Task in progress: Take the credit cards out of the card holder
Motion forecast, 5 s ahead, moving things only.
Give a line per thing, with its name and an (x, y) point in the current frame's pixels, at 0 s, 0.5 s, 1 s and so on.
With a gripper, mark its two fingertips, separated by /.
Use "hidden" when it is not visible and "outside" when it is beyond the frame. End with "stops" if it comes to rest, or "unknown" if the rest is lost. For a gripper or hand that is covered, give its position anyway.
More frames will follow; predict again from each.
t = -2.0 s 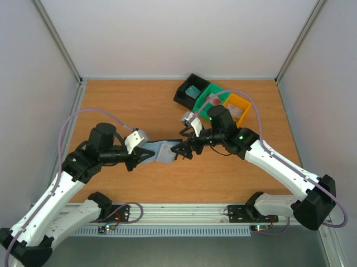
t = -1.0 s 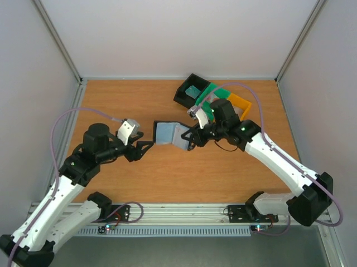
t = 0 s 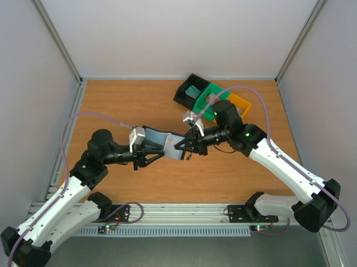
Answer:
black card holder with clear sleeves: (164, 142) (160, 141) (160, 141) (168, 142) (171, 147) (167, 148) (165, 142) (162, 138) stops
white credit card with black stripe: (174, 147) (171, 145) (172, 145) (177, 147) (180, 151) (178, 150) (176, 144) (174, 139) (174, 139) (173, 141) (170, 143)
robot's left gripper: (162, 146)/(164, 152) (163, 145)/(164, 148) (163, 145)/(163, 145) (161, 146)/(162, 148) (152, 133)/(162, 152) (161, 148)/(162, 151) (159, 145)/(159, 146) stops
robot's right gripper: (175, 148)/(175, 146) (172, 145)/(172, 143) (174, 143)/(174, 141) (180, 146)/(179, 144) (182, 150)/(182, 148) (182, 149)/(181, 146) (192, 138)/(194, 130) (180, 144)/(183, 130) (178, 144)/(180, 128) (176, 148)/(175, 139) (172, 155)/(169, 143)

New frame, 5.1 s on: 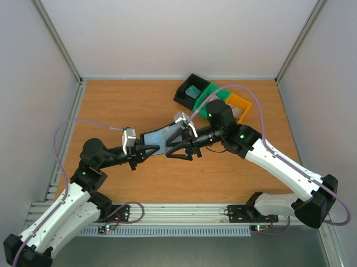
black card holder with clear sleeves: (162, 139) (162, 139) (161, 139) (160, 141) (163, 141) (169, 141) stops
white credit card with black stripe: (170, 143) (157, 146) (156, 146) (155, 147) (159, 148) (166, 146) stops
robot's left gripper: (158, 145)/(158, 146) (158, 145)/(158, 146) (158, 146)/(158, 147) (158, 146)/(158, 147) (158, 145)/(158, 148) (157, 141)/(160, 153) (157, 140)/(159, 155) (158, 144)/(159, 149) stops
robot's right gripper: (168, 158)/(164, 144) (169, 151)/(169, 140) (164, 145)/(163, 138) (161, 151)/(159, 144) (165, 144)/(165, 144) (171, 141)/(171, 141) (172, 141)/(172, 141) (169, 142)/(169, 142) (169, 146)/(168, 141) (172, 144)/(172, 144) (173, 144)/(173, 144)

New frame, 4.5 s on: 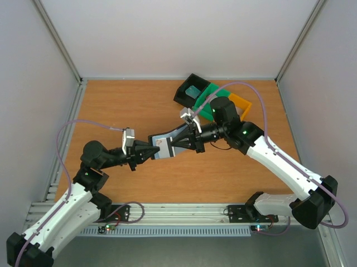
black card holder with clear sleeves: (170, 142) (171, 141) (173, 141) (173, 140) (176, 141) (183, 149) (188, 154) (189, 154) (191, 154) (200, 155) (200, 157)
white credit card with black stripe: (165, 147) (168, 146) (170, 146) (173, 144) (173, 143) (177, 150) (186, 153) (187, 153) (190, 154) (198, 155) (202, 156)
robot's left gripper: (158, 146)/(158, 147) (158, 146)/(159, 148) (158, 145)/(158, 146) (158, 145)/(158, 145) (160, 144)/(160, 145) (172, 150)/(172, 150) (176, 154)/(176, 153) (175, 153)/(176, 152) (177, 153)/(177, 153) (187, 153)/(188, 153) (190, 154)/(190, 154)
robot's right gripper: (172, 144)/(172, 144) (174, 144)/(174, 144) (177, 142)/(177, 142) (182, 140)/(182, 140) (176, 137)/(176, 137) (183, 149)/(183, 149) (190, 150)/(191, 150) (192, 150)/(194, 150) (195, 148)/(201, 149) (200, 148)/(205, 149) (204, 149)/(204, 149)

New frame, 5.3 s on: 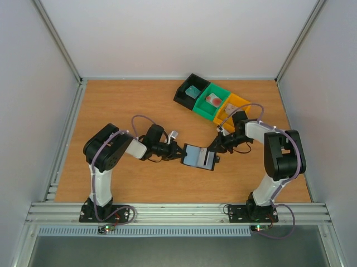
white credit card with black stripe: (205, 157) (214, 145) (211, 127) (186, 125) (176, 127) (177, 125) (177, 118) (179, 118) (183, 123) (188, 132) (184, 139)
robot's left gripper: (186, 154)/(186, 154) (181, 152)/(182, 152) (164, 148)/(173, 143) (169, 125)/(168, 136) (171, 126)/(170, 135) (172, 129)/(172, 129) (169, 115)/(169, 116) (171, 117)/(171, 117) (172, 118)/(172, 118) (167, 123)/(169, 144) (175, 136)/(174, 144)
robot's right gripper: (207, 150)/(207, 150) (217, 138)/(217, 138) (217, 120)/(217, 120) (191, 121)/(191, 121) (183, 123)/(183, 123) (183, 121)/(183, 121) (188, 119)/(196, 103) (179, 115)/(189, 108) (180, 118)/(180, 118) (188, 135)/(188, 135) (183, 141)/(183, 141)

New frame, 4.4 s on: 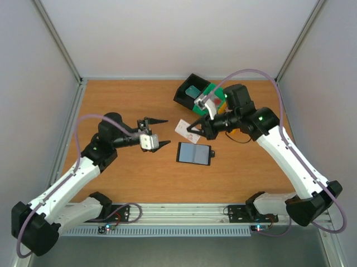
white credit card with black stripe: (188, 131) (185, 138) (183, 137) (179, 129) (175, 120) (171, 110) hidden (233, 112) hidden hidden hidden
robot's left gripper: (167, 121)/(170, 141) (175, 135)/(173, 145) (176, 141)/(176, 141) (170, 124)/(170, 124) (166, 116)/(166, 116) (166, 115)/(166, 115) (159, 113)/(166, 116) (143, 129)/(157, 128) (137, 138)/(153, 136) stops
robot's right gripper: (188, 130)/(188, 130) (183, 141)/(183, 141) (182, 138)/(182, 137) (186, 135)/(187, 121) (168, 118)/(166, 114) (170, 111)/(170, 110) (175, 107)/(175, 107) (229, 107)/(229, 107) (235, 107)/(235, 107) (233, 106)/(233, 106) (232, 106)/(232, 106)

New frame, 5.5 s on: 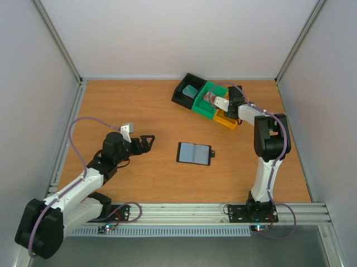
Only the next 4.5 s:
robot's left gripper: (138, 139)/(153, 136) (139, 139)/(154, 136) (139, 139)/(154, 137) (139, 139)/(154, 137) (139, 139)/(154, 137) (139, 139)/(154, 137) (139, 139)/(154, 137) (139, 139)/(154, 137) (139, 140)/(154, 138) (146, 148)/(159, 145)
robot's right gripper: (232, 112)/(231, 104) (234, 112)/(235, 100) (231, 109)/(232, 99) (229, 109)/(229, 109) (230, 114)/(230, 114) (225, 114)/(225, 114) (228, 117)/(228, 117) (232, 108)/(232, 108) (223, 108)/(227, 105) (208, 153)/(220, 147)

